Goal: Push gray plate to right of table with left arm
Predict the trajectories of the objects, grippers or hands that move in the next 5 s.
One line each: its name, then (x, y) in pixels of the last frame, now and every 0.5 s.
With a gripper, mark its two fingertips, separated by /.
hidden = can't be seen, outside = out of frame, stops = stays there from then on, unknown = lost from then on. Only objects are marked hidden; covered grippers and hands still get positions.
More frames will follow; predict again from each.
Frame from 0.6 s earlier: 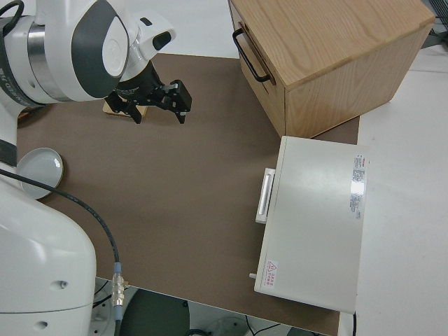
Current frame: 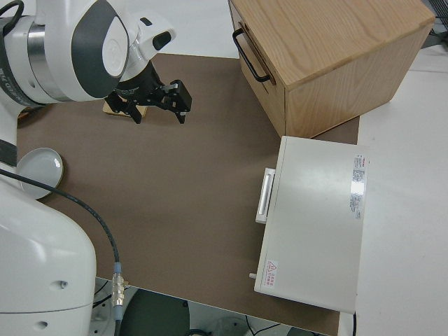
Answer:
gray plate: (39, 174) (39, 174) (39, 174) (39, 174) (39, 174) (39, 174) (39, 174) (41, 174) (52, 174) (82, 178) (113, 183)
left gripper: outside outside outside outside outside outside (25, 175)/(17, 177) (21, 174)/(18, 176) (34, 174)/(30, 175) (62, 180)/(59, 180) (93, 186)/(90, 186)

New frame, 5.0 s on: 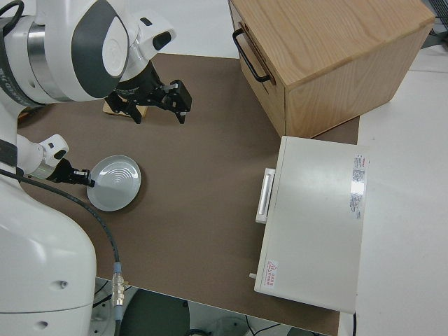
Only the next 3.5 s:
gray plate: (113, 183) (135, 187) (157, 191) (177, 195) stops
left gripper: (93, 186)/(90, 186) (114, 191)/(110, 191) (135, 196)/(131, 196) (154, 200)/(150, 200) (159, 196)/(140, 200) (140, 183)/(116, 186) (104, 167)/(79, 166) (56, 149)/(31, 144)

